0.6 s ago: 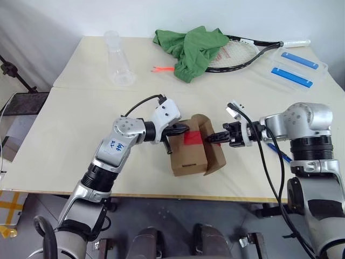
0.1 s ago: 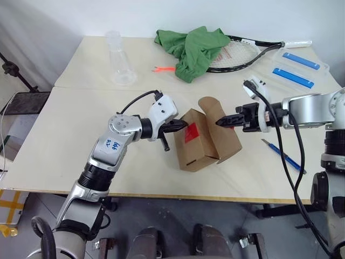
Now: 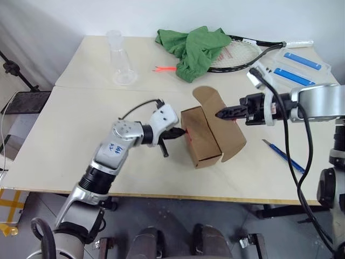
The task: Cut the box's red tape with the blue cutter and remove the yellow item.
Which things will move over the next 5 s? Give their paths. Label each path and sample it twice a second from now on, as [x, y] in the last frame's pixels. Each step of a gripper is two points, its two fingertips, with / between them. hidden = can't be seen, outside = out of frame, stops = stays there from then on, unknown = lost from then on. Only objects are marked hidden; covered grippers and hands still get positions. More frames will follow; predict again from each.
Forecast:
brown cardboard box with red tape: [212, 128] [213, 131] [213, 133] [213, 132] [211, 137] [210, 142] [213, 141] [216, 139] [219, 140] [218, 143] [215, 144]
yellow and white plush capsule: hidden hidden hidden hidden [189, 146] [191, 146] [190, 144] [191, 143] [194, 144] [203, 135] [189, 98]
left gripper: [186, 132]/[185, 131] [193, 128]/[192, 126] [199, 128]/[198, 126] [192, 136]/[191, 134] [181, 149]/[180, 147] [176, 154]/[176, 151] [168, 148]/[165, 135] [177, 149]/[174, 128] [193, 149]/[192, 133] [202, 134]/[200, 125] [188, 97]/[185, 90]
right gripper: [215, 115]/[216, 114] [215, 119]/[216, 117] [216, 121]/[217, 120] [216, 119]/[217, 117] [223, 125]/[224, 123] [225, 135]/[226, 134] [233, 136]/[246, 130] [248, 130]/[268, 119] [258, 128]/[279, 115] [259, 130]/[280, 117] [256, 129]/[273, 111]

